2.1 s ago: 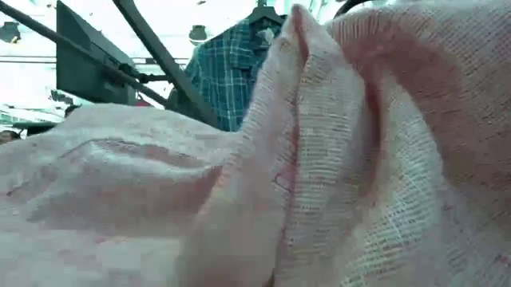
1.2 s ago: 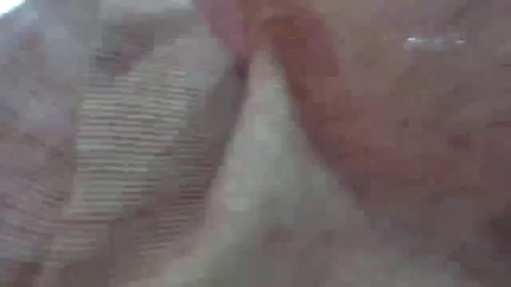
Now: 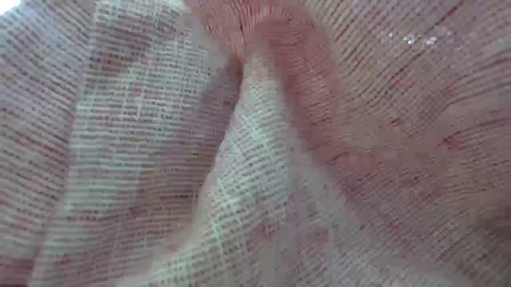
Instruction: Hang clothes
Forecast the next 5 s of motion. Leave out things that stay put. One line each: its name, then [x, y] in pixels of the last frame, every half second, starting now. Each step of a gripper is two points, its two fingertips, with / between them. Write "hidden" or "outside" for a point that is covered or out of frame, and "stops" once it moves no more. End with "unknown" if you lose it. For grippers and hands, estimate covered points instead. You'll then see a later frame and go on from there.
pink shirt: [255, 143] [255, 143] [256, 144] [257, 145] [261, 157] [273, 180] [277, 186] [278, 187] [278, 189] [279, 191] [281, 195]
dark grey hanger: hidden hidden hidden hidden hidden [186, 68] [228, 82] [213, 84] hidden hidden hidden
robot's left gripper: outside outside outside [149, 40]/[150, 38] [199, 83]/[200, 81] [251, 102]/[252, 101] [255, 116]/[261, 109] [237, 120]/[253, 103] [229, 110]/[240, 95] stops
robot's right gripper: [223, 168]/[229, 172] [226, 139]/[226, 139] [245, 106]/[245, 106] [239, 97]/[239, 97] [241, 92]/[241, 92] [244, 93]/[244, 93] [257, 107]/[257, 109] [286, 92]/[288, 104] [285, 97]/[285, 107] [282, 122]/[276, 133] [274, 142]/[263, 150]

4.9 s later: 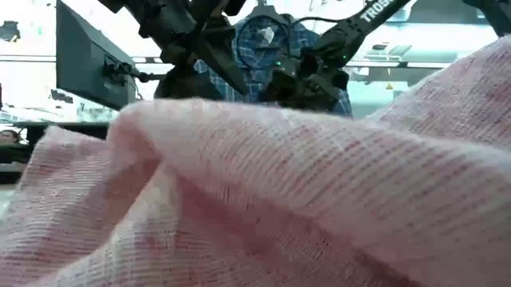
pink shirt: [281, 195] [281, 195] [281, 195] [282, 194] [315, 199] [295, 187] [259, 195] [259, 199] [259, 199] [283, 203] [302, 197]
dark grey hanger: hidden hidden hidden hidden hidden hidden [220, 129] [220, 131] [224, 129] [267, 136] [287, 115]
robot's left gripper: [231, 110]/[243, 93] [198, 112]/[213, 101] [203, 170]/[221, 163] [198, 180]/[220, 172] [236, 199]/[258, 188] [221, 186]/[228, 183] [227, 119]/[232, 116] [225, 119]/[230, 116] [230, 116]/[236, 113] [236, 109]/[236, 109] [203, 80]/[212, 72]
robot's right gripper: [278, 141]/[267, 151] [269, 145]/[262, 149] [281, 151]/[276, 157] [284, 152]/[280, 158] [283, 152]/[279, 158] [292, 140]/[288, 147] [295, 112]/[290, 125] [301, 101]/[295, 120] [307, 120]/[299, 139] [303, 125]/[301, 128] [319, 101]/[318, 103]

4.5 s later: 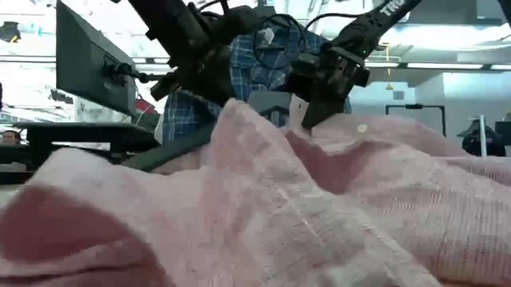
pink shirt: [283, 203] [302, 197] [320, 191] [327, 188] [327, 187] [337, 178] [351, 169] [370, 160] [387, 155] [387, 155] [376, 160]
dark grey hanger: [267, 136] [287, 115] [307, 93] [313, 88] [313, 88] [331, 85] [342, 81] [354, 92] [362, 112] stops
robot's left gripper: [236, 109]/[236, 109] [203, 80]/[212, 72] [223, 100]/[228, 90] [253, 141]/[253, 129] [262, 166]/[259, 153] [233, 169]/[233, 169] [234, 155]/[234, 155] [228, 98]/[228, 98] [264, 89]/[266, 85] [327, 116]/[333, 105] [323, 176]/[332, 170]
robot's right gripper: [303, 125]/[301, 128] [319, 101]/[318, 103] [340, 81]/[339, 84] [345, 76]/[344, 79] [344, 76]/[343, 79] [348, 68]/[347, 71] [368, 73]/[368, 75] [381, 94]/[381, 96] [379, 91]/[379, 93] [373, 90]/[373, 92] [374, 92]/[375, 94]

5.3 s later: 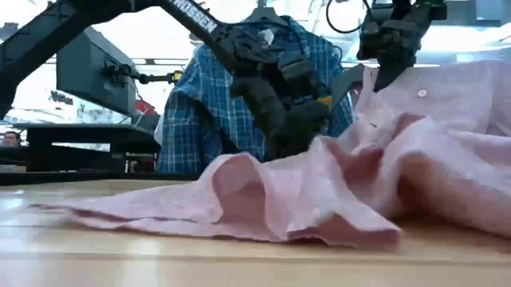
pink shirt: [367, 163] [371, 163] [375, 161] [375, 161] [374, 160] [369, 158] [375, 157] [381, 156] [383, 158] [383, 160] [386, 162]
dark grey hanger: [361, 113] [375, 113] [382, 112] [379, 112] [380, 109] [387, 99] [387, 98] [387, 96] [404, 100] [418, 106] [410, 109]
robot's left gripper: [304, 193]/[308, 191] [264, 135]/[264, 135] [264, 111]/[264, 111] [268, 158]/[273, 152] [294, 191]/[299, 186] [234, 152]/[234, 152] [214, 122]/[214, 122] [230, 109]/[230, 109] [231, 105]/[231, 105] [271, 74]/[273, 68] [330, 127]/[331, 120]
robot's right gripper: [376, 93]/[376, 94] [394, 93]/[394, 94] [402, 91]/[402, 92] [396, 89]/[396, 91] [397, 89]/[397, 91] [409, 69]/[409, 70] [415, 56]/[415, 57] [407, 49]/[406, 52] [452, 97]/[450, 99] [488, 88]/[486, 91] [452, 91]/[452, 94]

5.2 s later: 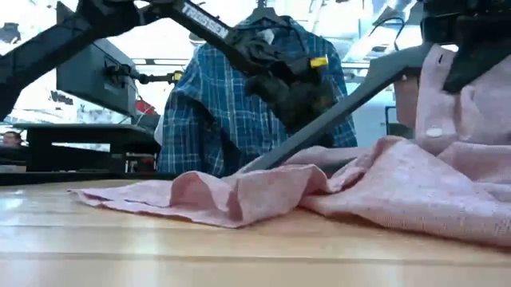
pink shirt: [387, 163] [387, 163] [387, 162] [382, 155] [376, 149] [366, 140] [340, 124] [316, 113] [287, 129] [241, 155] [260, 149]
dark grey hanger: [403, 110] [403, 110] [403, 110] [412, 96] [420, 83] [427, 72] hidden hidden hidden [304, 58] [311, 56]
robot's left gripper: [333, 154]/[332, 149] [333, 166]/[330, 166] [354, 169]/[354, 171] [329, 156]/[329, 156] [271, 150]/[271, 150] [271, 104]/[271, 104] [285, 53]/[285, 53] outside outside outside outside
robot's right gripper: [448, 91]/[448, 94] [449, 92]/[449, 95] [451, 93]/[451, 96] [454, 70]/[453, 74] [455, 38]/[455, 40] [457, 46]/[457, 49] [449, 30]/[449, 33] [364, 33]/[364, 36] [313, 50]/[312, 52] [304, 58]/[303, 60] [354, 35]/[353, 37]

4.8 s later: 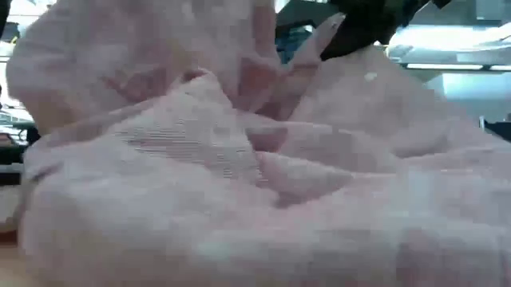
pink shirt: [244, 155] [283, 140] [283, 137] [276, 145] [279, 144] [279, 140] [272, 140] [277, 146] [295, 155] [295, 154] [299, 158]
dark grey hanger: [311, 56] hidden hidden [311, 72] [299, 77] [289, 79] [287, 78] [287, 79] [289, 80] [287, 73] [283, 72]
robot's left gripper: outside outside [167, 24]/[167, 24] outside outside outside [180, 2]/outside [169, 15]/[167, 2] [186, 24]/[189, 17] [232, 97]/[232, 90] [249, 108]/[247, 99]
robot's right gripper: [323, 58]/[322, 60] [401, 26]/[399, 28] outside [377, 72]/[376, 75] [306, 107]/[306, 108] [298, 98]/[298, 98] [298, 97]/[299, 98] [298, 97]/[299, 97] [300, 100]/[300, 100] [302, 97]/[302, 97] [304, 97]/[304, 97]

